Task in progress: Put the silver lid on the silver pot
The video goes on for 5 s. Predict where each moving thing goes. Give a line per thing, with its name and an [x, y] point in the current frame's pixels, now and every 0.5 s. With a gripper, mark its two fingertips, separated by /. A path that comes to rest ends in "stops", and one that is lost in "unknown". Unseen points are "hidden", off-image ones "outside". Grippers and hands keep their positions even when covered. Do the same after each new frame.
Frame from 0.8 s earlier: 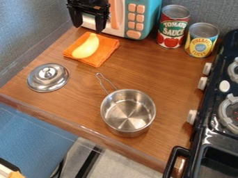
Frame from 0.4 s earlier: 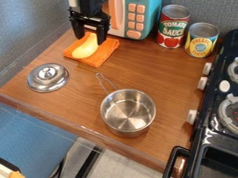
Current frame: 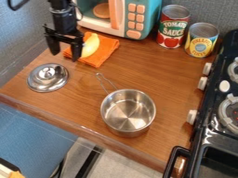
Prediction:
silver lid: [48, 77] [48, 78] [48, 79] [47, 80] [47, 81] [52, 76] [56, 72] [79, 83] [114, 103] [125, 110] [129, 108]
black robot gripper: [55, 54]/[75, 61] [49, 64]/[67, 70] [45, 70]/[62, 76] [41, 71]/[59, 77] [37, 74]/[53, 82] [43, 71]/[56, 77] [50, 69]/[58, 72] [73, 79]/[80, 82] [108, 99]/[116, 103] [119, 106]/[126, 110] [123, 106]/[131, 109]

